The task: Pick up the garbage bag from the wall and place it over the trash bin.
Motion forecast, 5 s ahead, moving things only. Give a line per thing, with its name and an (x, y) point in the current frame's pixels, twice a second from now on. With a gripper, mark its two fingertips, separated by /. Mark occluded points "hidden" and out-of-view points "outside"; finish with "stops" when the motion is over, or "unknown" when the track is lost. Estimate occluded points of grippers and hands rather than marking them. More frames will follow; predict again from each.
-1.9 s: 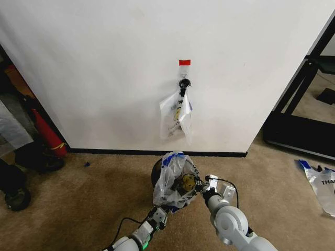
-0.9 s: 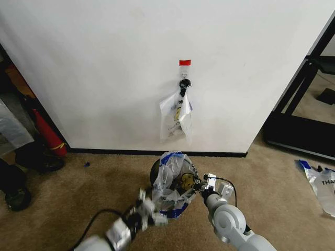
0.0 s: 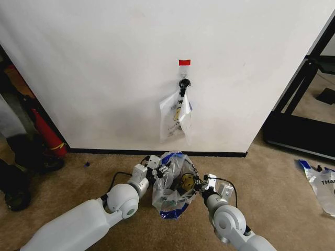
robot's left gripper: (159, 157)/(169, 162) (162, 164)/(165, 166) (159, 159)/(159, 160) (150, 156)/(150, 156) (142, 164)/(142, 164) (145, 172)/(145, 172) (146, 172)/(147, 173) (120, 155)/(130, 158) (127, 177)/(144, 174) (130, 178)/(145, 173) (142, 195)/(151, 192)

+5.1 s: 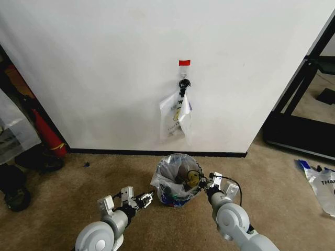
robot's left gripper: (144, 194)/(153, 192) (144, 192)/(156, 188) (149, 191)/(154, 189) (156, 189)/(157, 189) (155, 190)/(163, 187) (158, 188)/(159, 187) (157, 187)/(157, 187) (158, 194)/(158, 194) (160, 195)/(160, 195) (156, 195)/(156, 195) (137, 192)/(146, 192)

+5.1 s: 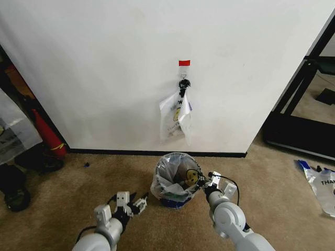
robot's left gripper: (136, 194)/(147, 194) (153, 211)/(171, 209) (156, 213)/(173, 211) (159, 211)/(174, 207) (164, 208)/(176, 205) (168, 206)/(171, 206) (171, 211)/(171, 211) (176, 205)/(176, 205) (176, 204)/(176, 204) (153, 204)/(160, 204) (138, 189)/(155, 189)

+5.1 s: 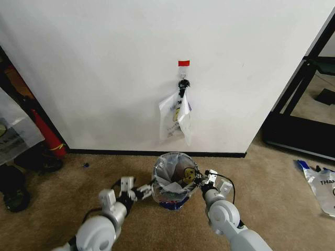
translucent smiley-print garbage bag: (175, 180) (173, 181) (173, 182) (172, 182) (172, 182) (172, 182) (172, 182) (171, 183) (171, 183) (169, 180) (168, 179)
robot's left gripper: (137, 179)/(154, 180) (161, 168)/(169, 171) (172, 172)/(172, 172) (179, 177)/(179, 177) (173, 186)/(173, 186) (170, 186)/(170, 186) (170, 185)/(170, 185) (177, 174)/(177, 174) (165, 145)/(165, 145) (134, 126)/(136, 126) (116, 120)/(130, 120)
robot's right gripper: (194, 175)/(194, 175) (191, 177)/(191, 177) (192, 177)/(192, 177) (191, 177)/(191, 177) (189, 177)/(189, 177) (189, 178)/(189, 178) (190, 178)/(190, 178) (188, 178)/(188, 178) (190, 179)/(190, 179) (193, 177)/(188, 175) (205, 168)/(191, 163)

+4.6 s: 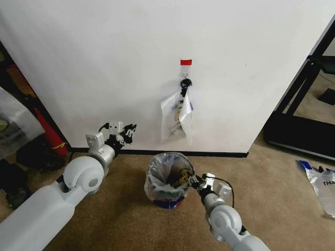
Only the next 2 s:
robot's left gripper: (132, 125)/(135, 125) (109, 123)/(125, 122) (91, 145)/(113, 144) (82, 156)/(107, 155) (84, 158)/(109, 157)
robot's right gripper: (196, 176)/(189, 173) (207, 165)/(191, 161) (250, 157)/(226, 157) (255, 169)/(228, 170) (254, 168)/(226, 170)

